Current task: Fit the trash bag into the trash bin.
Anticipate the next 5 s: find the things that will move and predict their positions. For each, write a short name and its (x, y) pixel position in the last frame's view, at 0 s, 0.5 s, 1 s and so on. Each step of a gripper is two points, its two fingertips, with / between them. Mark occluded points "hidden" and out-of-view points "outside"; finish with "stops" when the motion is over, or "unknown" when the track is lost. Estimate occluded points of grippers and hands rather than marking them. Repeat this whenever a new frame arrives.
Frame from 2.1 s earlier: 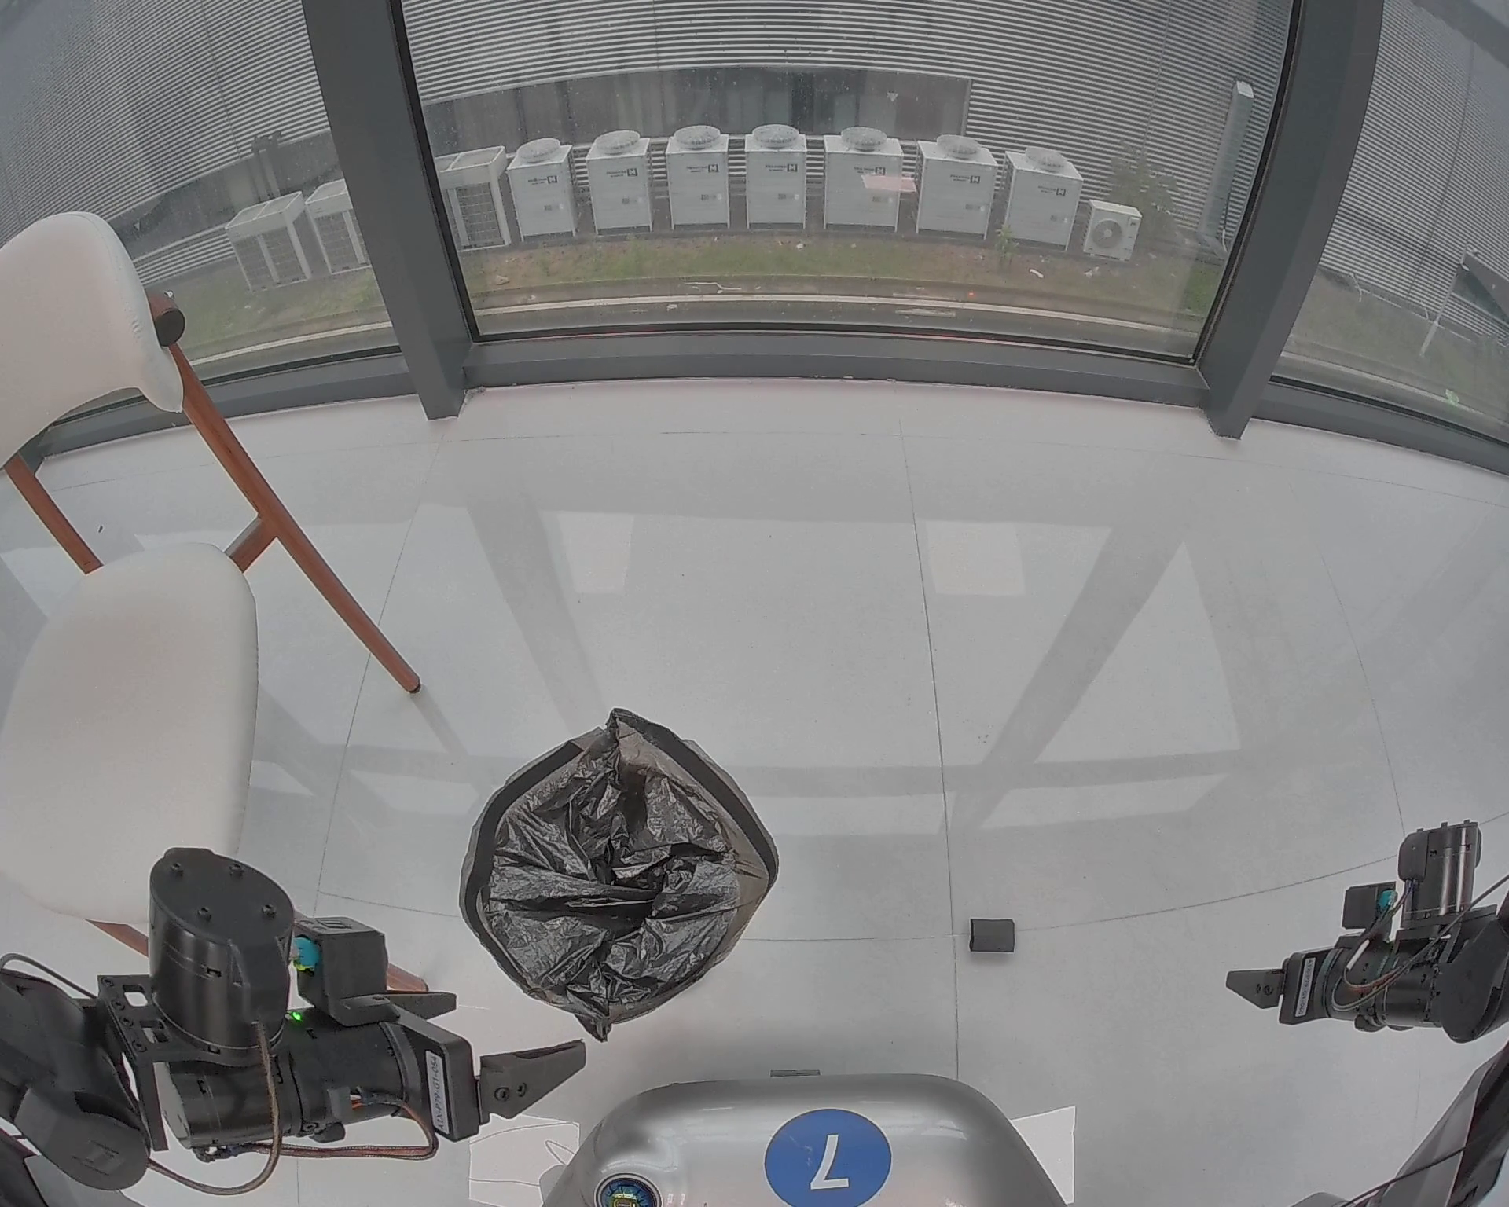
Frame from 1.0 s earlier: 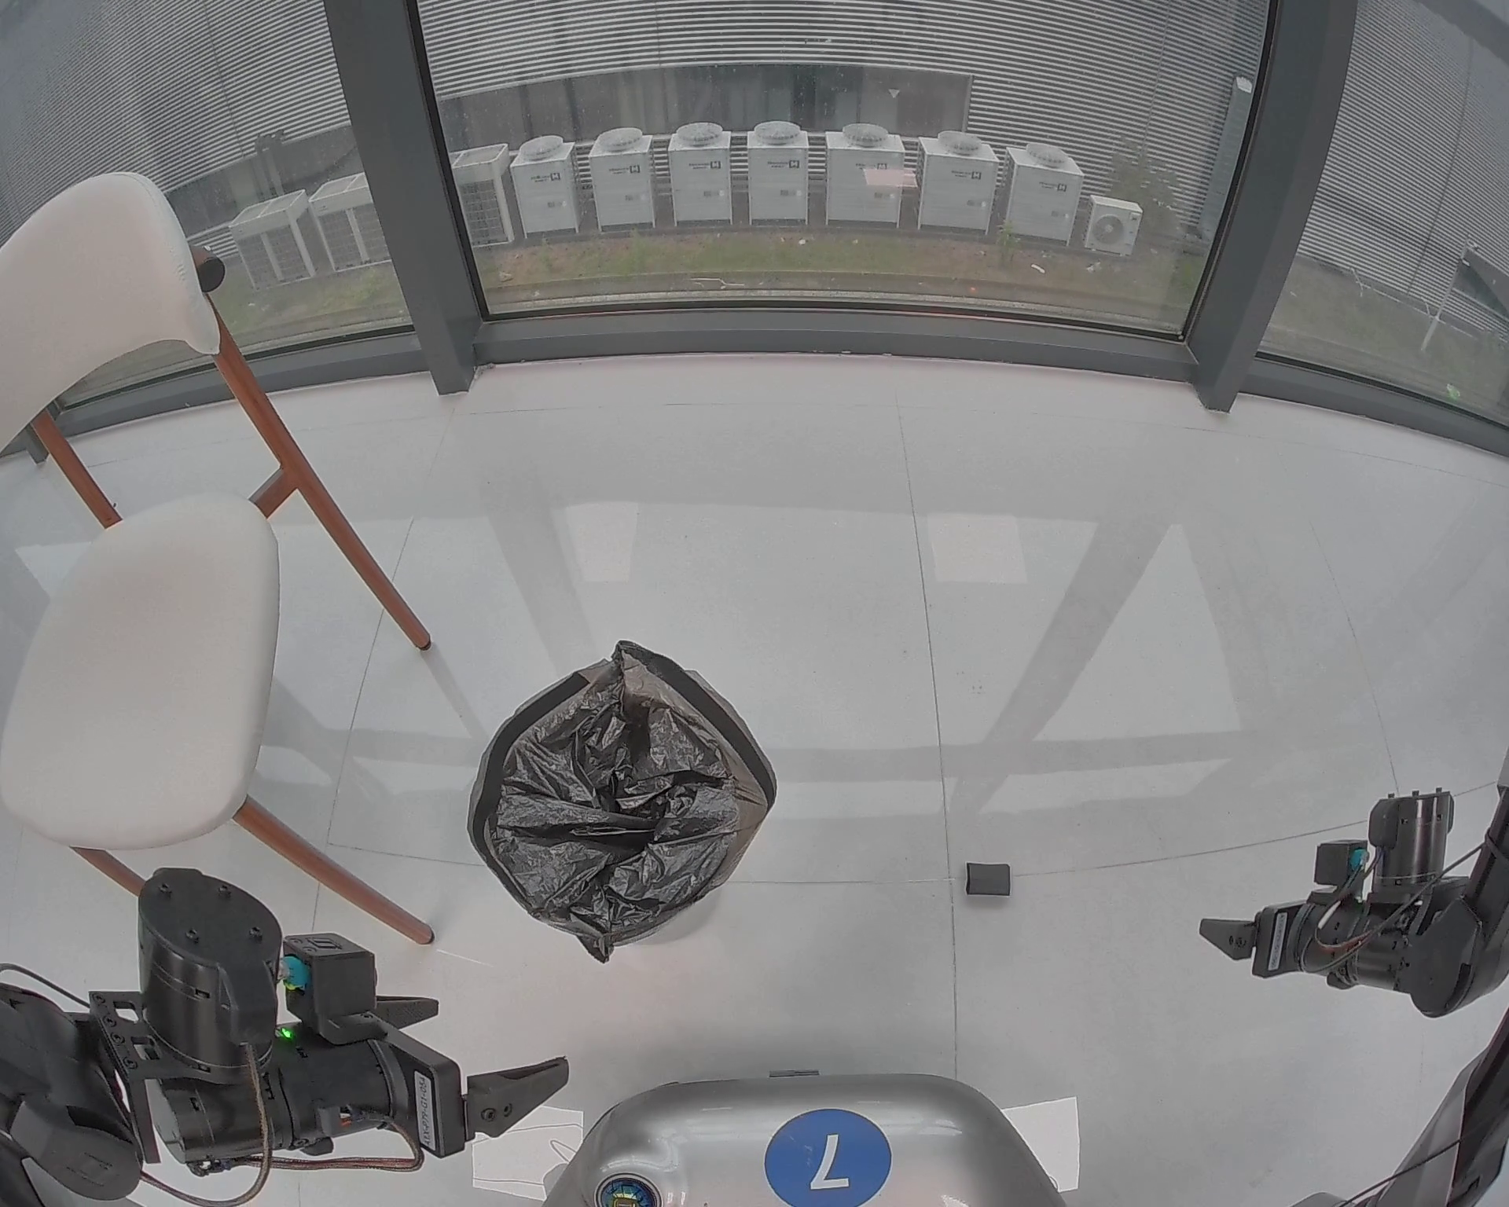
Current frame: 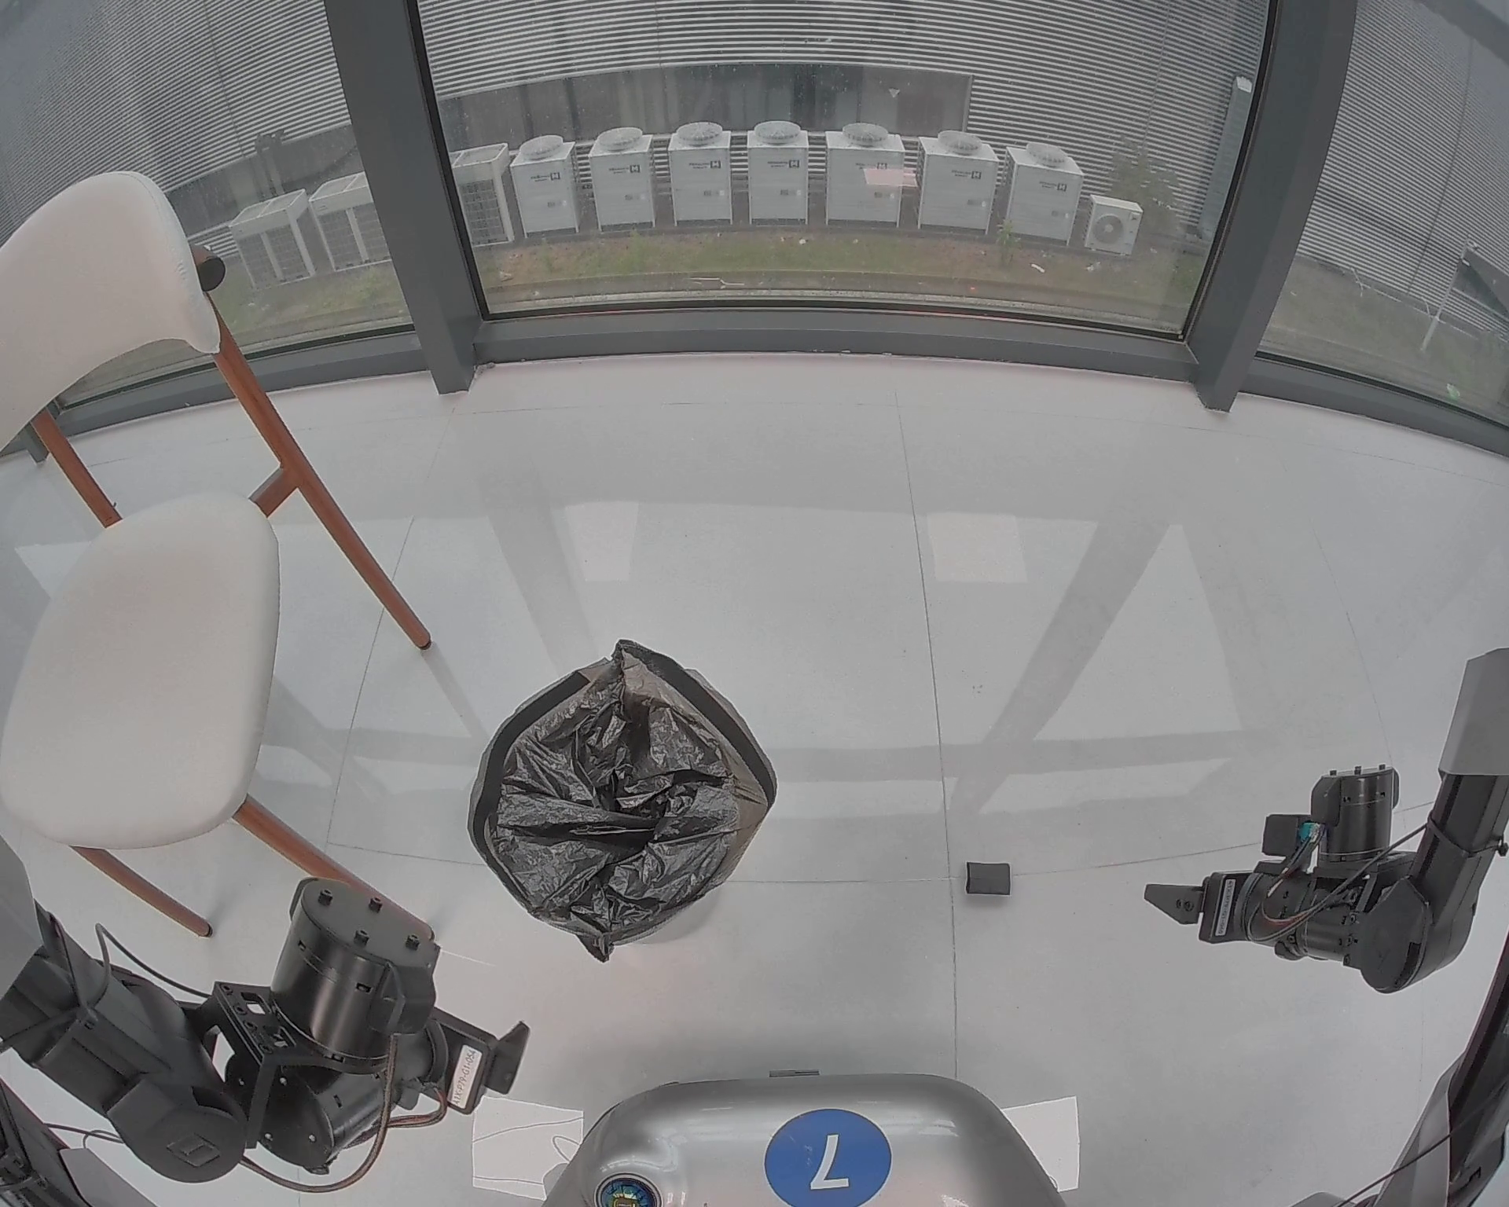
small black block: (988, 879) (994, 854) (1005, 820) (1017, 784) (1030, 748) (1037, 726) stops
robot's left gripper: (382, 962)/(514, 1025) (289, 947)/(422, 994) (267, 900)/(409, 944) (279, 993)/(435, 1069) (345, 1037)/(516, 1151) (318, 990)/(492, 1102) (308, 1002)/(477, 1116) (296, 1004)/(463, 1120) (285, 1012)/(445, 1135) (274, 1019)/(430, 1147) (273, 1019)/(429, 1147)
robot's right gripper: (1151, 894)/(1229, 892) (1134, 900)/(1214, 893) (1127, 894)/(1207, 887) (1105, 940)/(1189, 943) (1097, 891)/(1182, 891) (1067, 872)/(1149, 865) (1058, 836)/(1137, 822) (1034, 794)/(1108, 756) (1016, 791)/(1087, 748) (1014, 765)/(1087, 731) (995, 723)/(1075, 705)

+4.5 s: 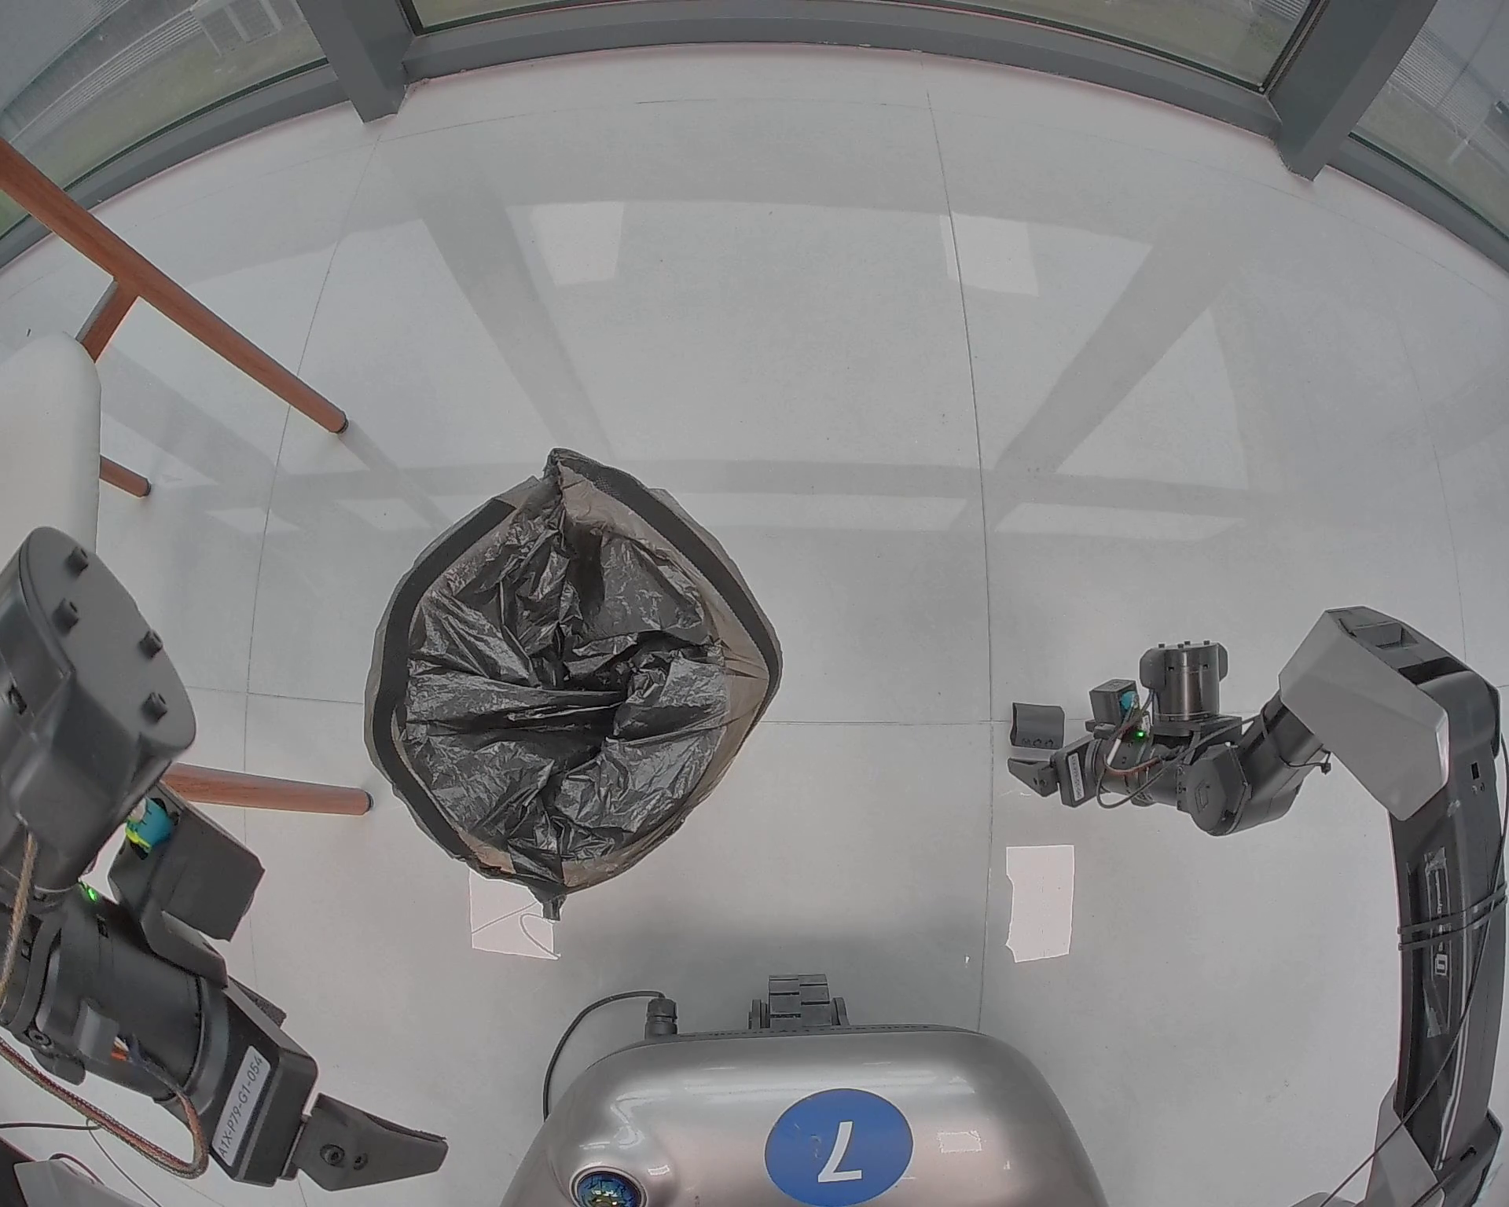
small black block: (1037, 726) (1037, 726) (1037, 726) (1037, 726) (1037, 730) (1049, 705) (1063, 677) (1057, 719) (1004, 704) (909, 667) (827, 671)
robot's left gripper: (274, 1019)/(430, 1147) (273, 1019)/(429, 1147) (274, 1020)/(429, 1148) (275, 1014)/(424, 1154) (274, 1014)/(423, 1154) (265, 1011)/(413, 1151) (204, 982)/(344, 1121) (176, 952)/(313, 1084) (154, 975)/(280, 1107) (151, 959)/(278, 1084) (167, 958)/(295, 1080)
robot's right gripper: (1014, 765)/(1087, 731) (995, 723)/(1075, 705) (990, 727)/(1075, 709) (989, 736)/(1073, 720) (1026, 731)/(1034, 730) (1031, 706)/(1038, 705) (1072, 642)/(1080, 642) (1065, 686)/(1074, 686) (1010, 679)/(1020, 679) (903, 659)/(914, 659) (829, 639)/(892, 636)

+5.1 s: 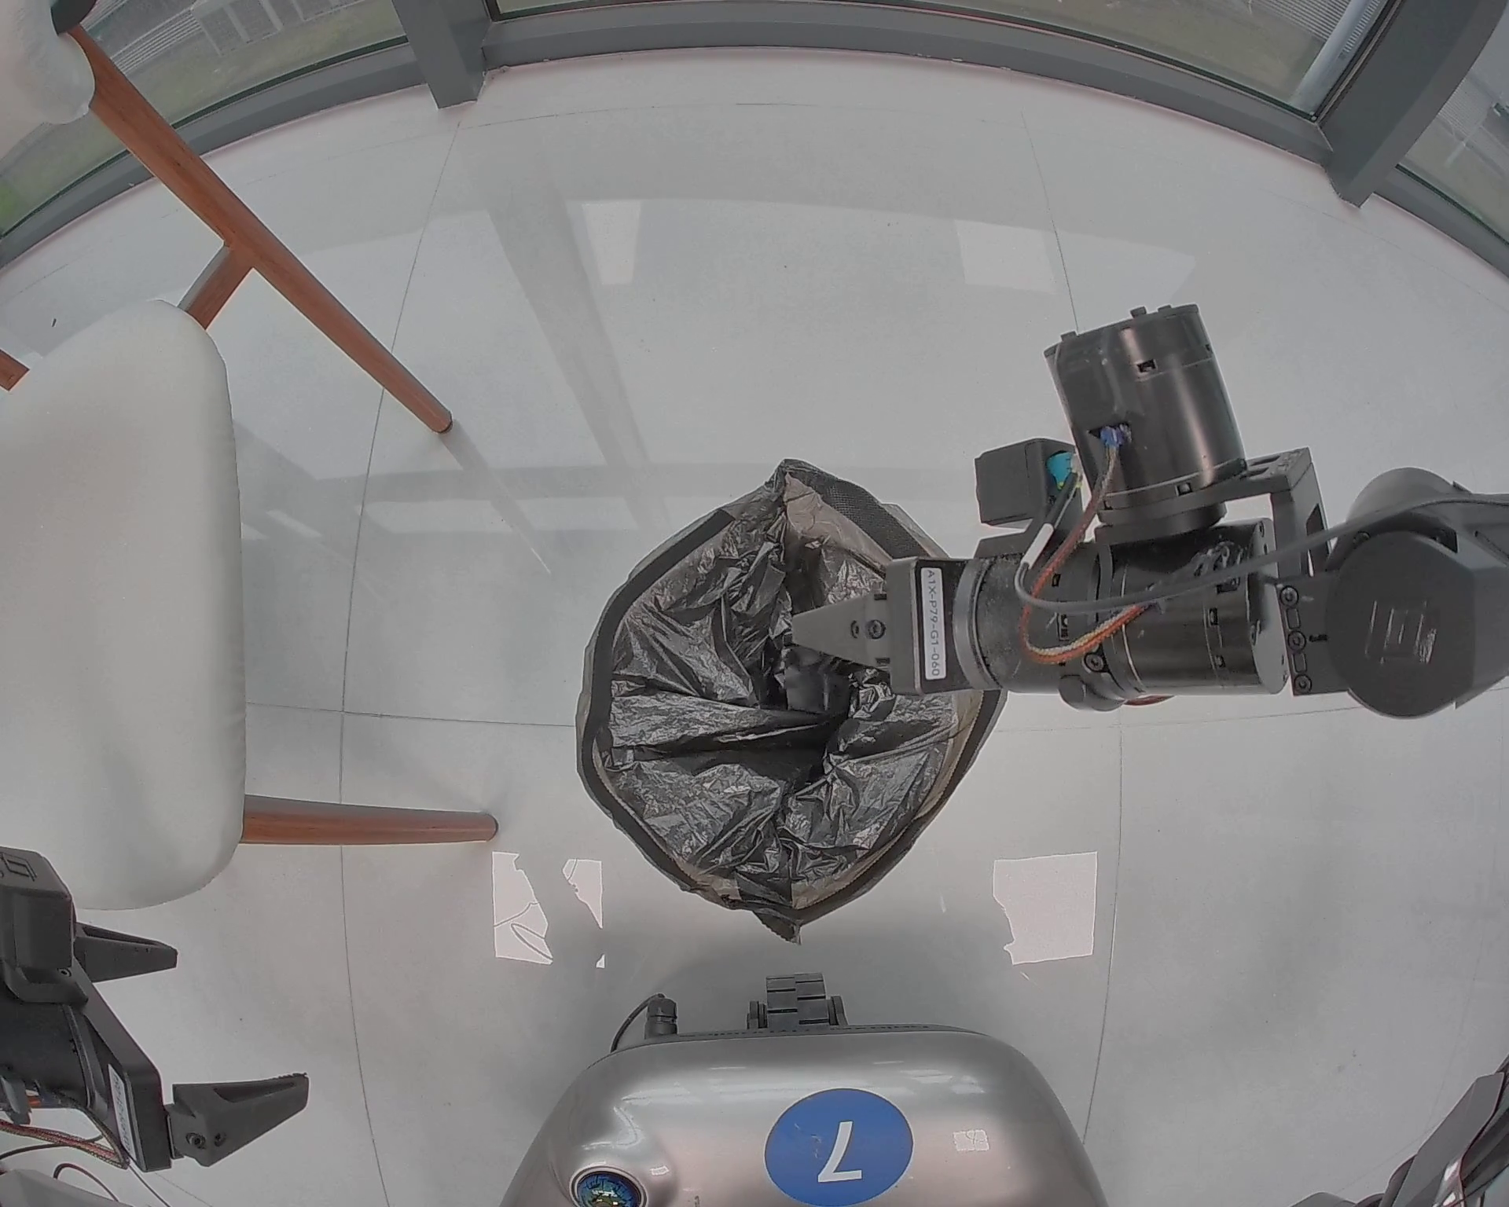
small black block: (814, 677) (814, 677) (814, 677) (811, 702) (808, 734) (805, 766) (802, 798) (798, 830) (795, 862) (792, 893) (792, 905)
robot's left gripper: (168, 958)/(295, 1080) (164, 958)/(292, 1078) (138, 948)/(269, 1055) (110, 942)/(239, 1037) (70, 963)/(193, 1039) (21, 996)/(125, 1028) (56, 1087)/(150, 1124) (48, 1090)/(145, 1126) (37, 1083)/(138, 1124) (2, 1074)/(98, 1097) (15, 1081)/(110, 1103)
robot's right gripper: (805, 631)/(924, 627) (933, 646)/(1067, 651) (1210, 771)/(1306, 778) (1287, 748)/(1373, 770) (1369, 791)/(1443, 822) (1449, 865)/outside (1461, 991)/outside (1462, 957)/outside (1408, 1016)/(1488, 957) (1434, 997)/outside (1436, 996)/outside

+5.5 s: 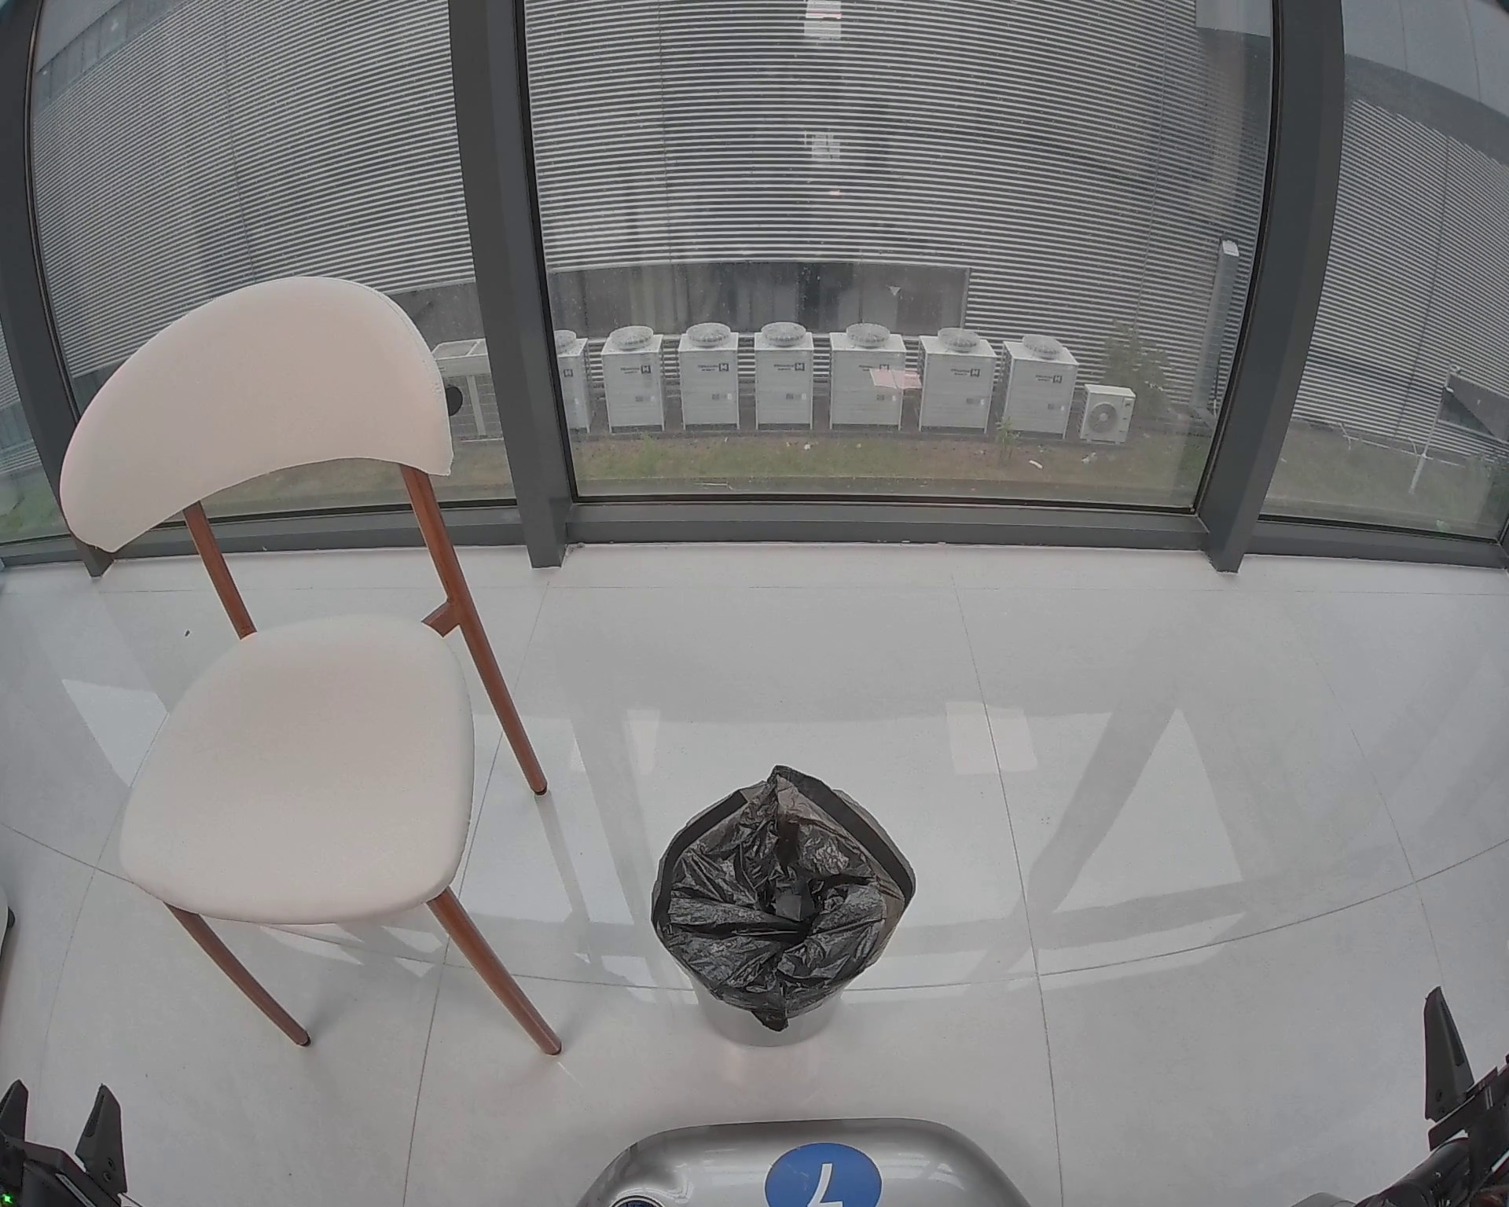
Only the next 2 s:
robot's left gripper: (18, 1088)/(103, 1092) (88, 1078)/(199, 1144) (53, 1003)/(167, 1073) (65, 1014)/(171, 1063) unknown

